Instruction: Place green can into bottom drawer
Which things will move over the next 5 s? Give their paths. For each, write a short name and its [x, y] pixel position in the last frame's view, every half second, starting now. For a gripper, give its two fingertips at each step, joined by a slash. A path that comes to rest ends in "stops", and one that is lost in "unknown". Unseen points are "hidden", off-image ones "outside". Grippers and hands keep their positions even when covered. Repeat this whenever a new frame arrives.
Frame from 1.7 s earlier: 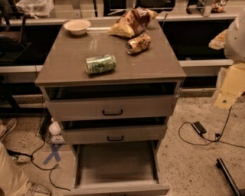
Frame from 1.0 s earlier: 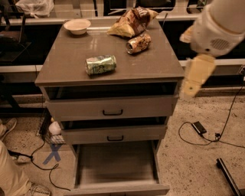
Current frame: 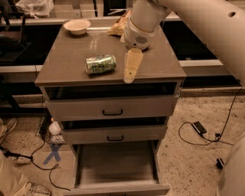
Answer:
green can: [101, 64] [101, 64] [101, 64] [101, 64] [101, 64] [101, 64] [104, 63] [113, 62] [130, 62] [142, 70] [143, 78]
robot gripper: [128, 82]/[127, 69] [123, 80]/[122, 67] [118, 79]/[116, 65] [113, 78]/[111, 63] [109, 79]/[107, 63] [105, 78]/[104, 64] [107, 74]/[106, 63] [116, 72]/[114, 62] [132, 72]/[130, 62] [143, 82]/[140, 71] [143, 89]/[141, 79]

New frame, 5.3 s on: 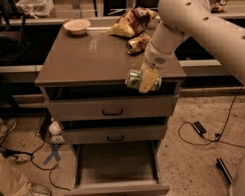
green can: [144, 81] [143, 100] [138, 119] [134, 131] [134, 145] [134, 156] [132, 159] [133, 159] [136, 159] [135, 161] [131, 163]
robot gripper: [143, 92]/[141, 82] [141, 112]/[140, 101] [136, 131]/[136, 119] [132, 143]/[132, 131] [131, 156]/[132, 145] [130, 166]/[132, 156] [128, 168]/[131, 158] [129, 168]/[131, 158] [131, 167]/[134, 158] [131, 168]/[133, 159] [127, 170]/[129, 161]

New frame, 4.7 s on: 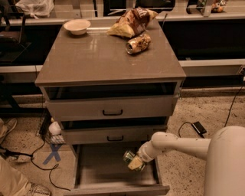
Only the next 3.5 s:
green can: [134, 161] [129, 163] [124, 165] [120, 166] [117, 167] [115, 167] [113, 167] [111, 167]
robot gripper: [130, 168]/[132, 160] [126, 170]/[127, 162] [121, 171]/[122, 163] [116, 172]/[118, 164] [113, 173]/[115, 165] [111, 172]/[113, 165] [110, 174]/[113, 163] [112, 176]/[115, 161]

